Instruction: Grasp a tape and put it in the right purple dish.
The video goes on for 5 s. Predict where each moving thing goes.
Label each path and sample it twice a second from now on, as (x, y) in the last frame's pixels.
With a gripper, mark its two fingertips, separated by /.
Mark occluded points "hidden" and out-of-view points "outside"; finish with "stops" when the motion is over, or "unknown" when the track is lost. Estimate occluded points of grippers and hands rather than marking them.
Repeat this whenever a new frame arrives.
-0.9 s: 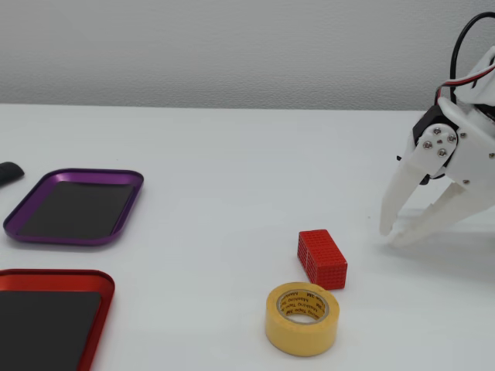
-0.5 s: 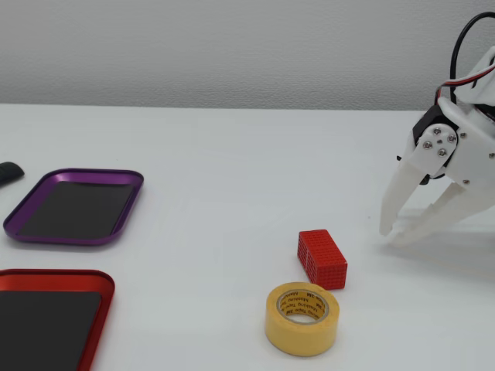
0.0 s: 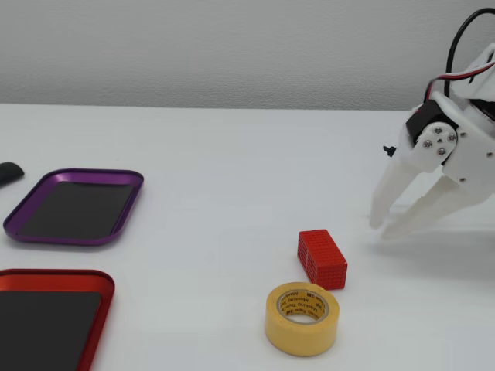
yellow tape roll: (302, 319) (302, 319) (302, 319) (302, 319) (302, 319) (304, 320) (316, 305) (343, 269) (234, 190) (126, 111) (92, 168)
white robot gripper: (374, 227)/(384, 237) (359, 151)/(381, 165) (344, 207)/(379, 213) (329, 263)/(377, 260) (315, 299)/(370, 292) (313, 311)/(367, 305) (324, 304)/(368, 301) (355, 271)/(377, 271) (246, 194)/(263, 205) (138, 118)/(148, 140) (114, 152)/(136, 168)

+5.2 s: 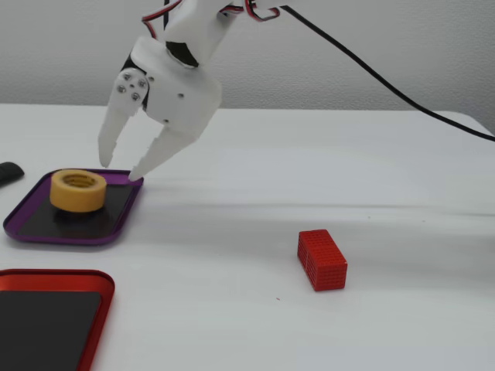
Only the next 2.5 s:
white robot gripper: (105, 165)/(131, 179) outside outside (342, 117)/(377, 143) (347, 210)/(372, 232) (384, 235)/(394, 246)

